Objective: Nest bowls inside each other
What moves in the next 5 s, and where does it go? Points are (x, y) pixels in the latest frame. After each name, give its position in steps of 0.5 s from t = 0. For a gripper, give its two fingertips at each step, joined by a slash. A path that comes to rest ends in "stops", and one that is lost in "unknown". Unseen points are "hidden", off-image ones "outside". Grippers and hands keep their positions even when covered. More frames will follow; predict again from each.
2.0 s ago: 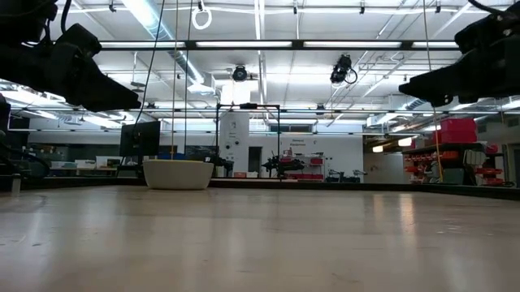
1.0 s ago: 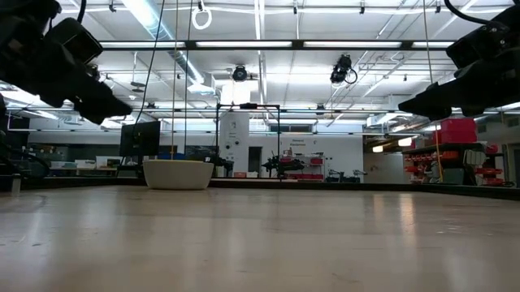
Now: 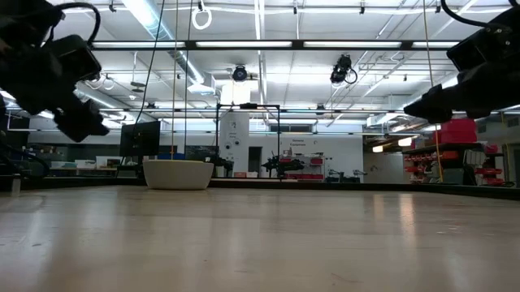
blue bowl: hidden hidden hidden hidden hidden hidden hidden (22, 67) (18, 70) (24, 54) (57, 66)
robot's left gripper: (105, 128)/(82, 104) (41, 119)/outside outside outside outside outside outside (100, 89)/(100, 89) (85, 95)/(85, 95) (72, 56)/(72, 56) (93, 51)/(93, 51)
robot's right gripper: (423, 107)/(405, 114) (423, 120)/(407, 126) (423, 123)/(408, 130) (426, 120)/(408, 130) (432, 115)/(410, 128) (434, 116)/(409, 130) (433, 116)/(410, 130) stops

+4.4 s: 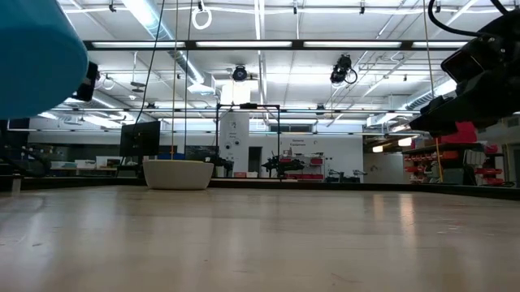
blue bowl: (18, 52) (50, 63) (82, 75) (115, 86) (159, 97) (175, 118) (175, 134) (173, 148) (176, 160) (177, 165) (177, 167)
robot's left gripper: (77, 63)/(77, 63) (85, 46)/(85, 46) (118, 72)/(118, 72) (134, 95)/(134, 95) (165, 102)/(165, 102) (185, 121)/(185, 121) (170, 133)/(170, 133) (167, 147)/(167, 147) (169, 161)/(169, 161) (170, 160)/(175, 159) (172, 159)/(180, 155)

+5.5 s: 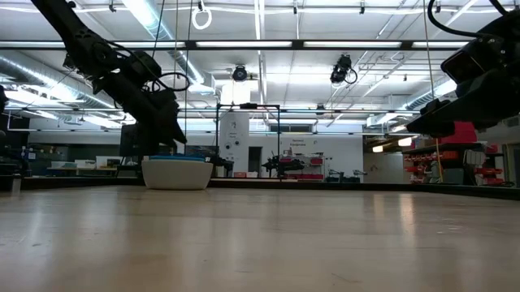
robot's left gripper: (174, 145)/(184, 141) (191, 86)/(189, 71) (130, 27)/outside (132, 43)/(110, 8) (134, 67)/(110, 42) (112, 87)/(80, 67) outside (37, 38)/outside (100, 54)/(86, 48) (125, 74)/(120, 70) (128, 71)/(121, 66)
robot's right gripper: (434, 120)/(409, 132) (432, 120)/(409, 130) (426, 101)/(406, 111) (446, 80)/(419, 94) outside/(472, 16) outside/(472, 34) outside/(464, 50) outside/(465, 48) outside/(469, 51) outside/(471, 50) outside/(473, 46)

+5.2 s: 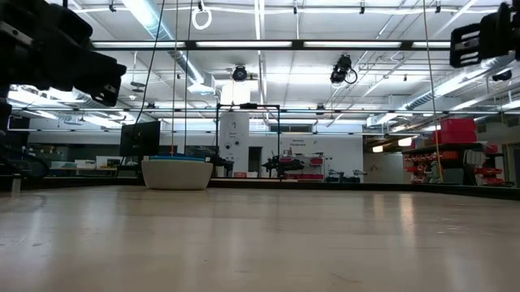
robot's left gripper: (124, 70)/(115, 64) (115, 51)/(105, 44) (105, 48)/(93, 39) (124, 77)/(116, 70) (115, 64)/(105, 57) (120, 57)/(111, 50) (119, 62)/(110, 55) stops
robot's right gripper: outside/(497, 17) (445, 64)/(419, 76) (435, 64)/(410, 75) (448, 64)/(416, 78) (452, 63)/(421, 75) (461, 58)/(429, 71) (461, 59)/(432, 70) (462, 58)/(431, 70) (464, 57)/(430, 70) (466, 56)/(428, 71) (468, 56)/(427, 71)

